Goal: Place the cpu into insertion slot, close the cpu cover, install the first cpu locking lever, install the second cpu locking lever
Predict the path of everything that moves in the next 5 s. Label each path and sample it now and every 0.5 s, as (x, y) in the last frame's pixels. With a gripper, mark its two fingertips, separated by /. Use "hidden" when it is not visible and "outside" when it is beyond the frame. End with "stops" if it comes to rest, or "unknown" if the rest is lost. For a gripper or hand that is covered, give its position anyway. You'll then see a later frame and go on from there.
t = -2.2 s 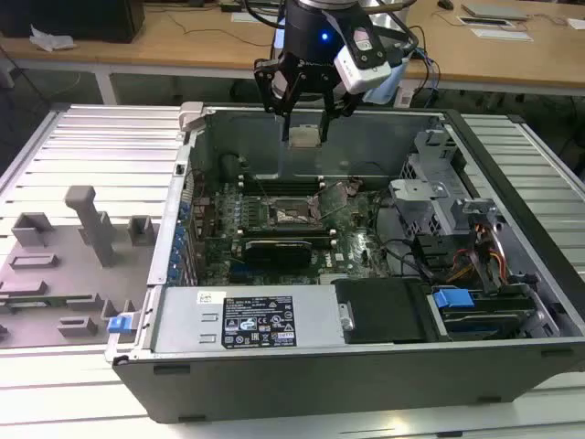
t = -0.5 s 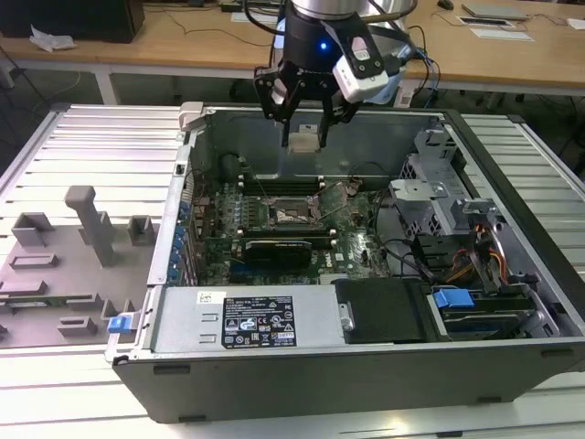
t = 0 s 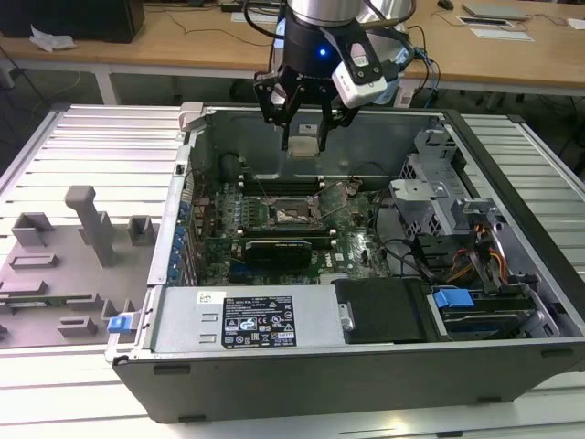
silver CPU chip: (303, 146) (303, 150) (302, 155) (302, 158) (303, 160) (303, 162) (303, 163) (303, 165) (303, 167) stops
gripper: (318, 150)/(288, 149) (318, 154)/(287, 153) (318, 158)/(287, 157) (318, 162)/(288, 159) (319, 165)/(289, 160) (319, 168)/(291, 161) (320, 170)/(292, 161) (320, 173)/(294, 162) (320, 176)/(296, 163) (320, 178)/(297, 164) (320, 180)/(300, 165)

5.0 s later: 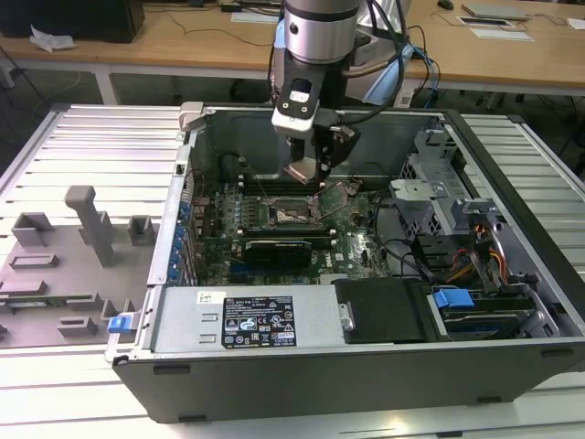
silver CPU chip: (303, 170) (303, 171) (303, 173) (303, 175) (303, 178) (302, 182) (300, 188) (298, 194) (296, 199) (295, 202) (293, 205)
gripper: (320, 180)/(300, 165) (319, 182)/(302, 165) (318, 185)/(304, 167) (317, 187)/(306, 168) (316, 191)/(308, 171) (314, 196)/(310, 176) (309, 202)/(306, 182) (305, 209)/(302, 189) (303, 213)/(300, 193) (300, 219)/(298, 200) (298, 225)/(296, 205)

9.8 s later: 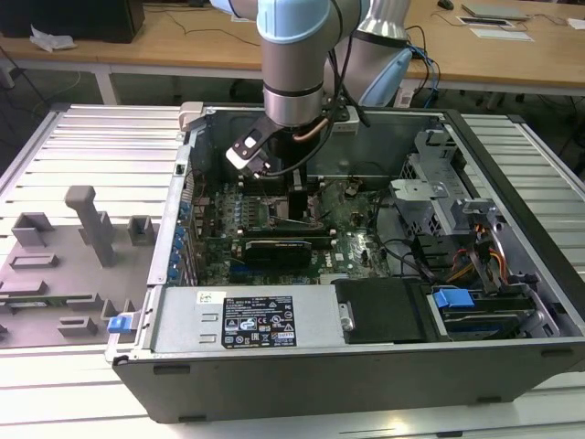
gripper: (297, 220)/(294, 198) (297, 217)/(294, 195) (297, 216)/(294, 196) (296, 209)/(295, 205) (295, 207)/(295, 207) (296, 199)/(296, 199) (297, 189)/(297, 189) stops

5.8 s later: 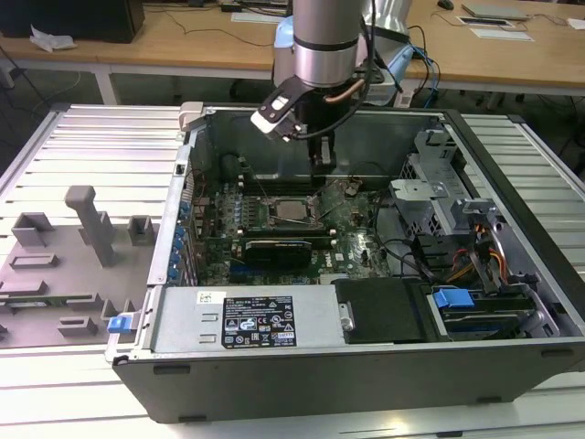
metal CPU socket cover: (329, 200) (329, 200) (329, 200) (328, 200) (328, 199) (327, 199) (326, 199) (323, 198) (320, 197) (316, 196) (312, 196)
gripper: (319, 186)/(319, 185) (333, 186)/(333, 185) (348, 186)/(348, 185) (355, 186)/(355, 186) (354, 191)/(354, 191) (354, 192)/(354, 192) (347, 192)/(347, 192) (345, 193)/(345, 192) (339, 192)/(339, 192) (332, 192)/(332, 192) (326, 192)/(326, 192)

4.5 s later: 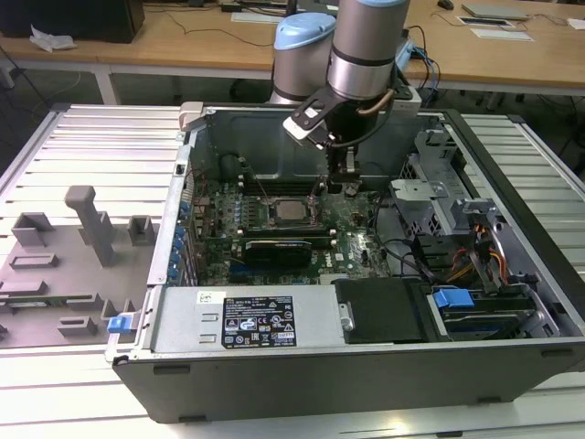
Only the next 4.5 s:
metal CPU socket cover: (316, 196) (312, 196) (304, 202) (292, 211) stops
gripper: (332, 192)/(332, 192) (326, 192)/(326, 192) (320, 192)/(319, 192) (312, 192)/(312, 192) (303, 194)/(303, 194) (299, 199)/(299, 199) stops

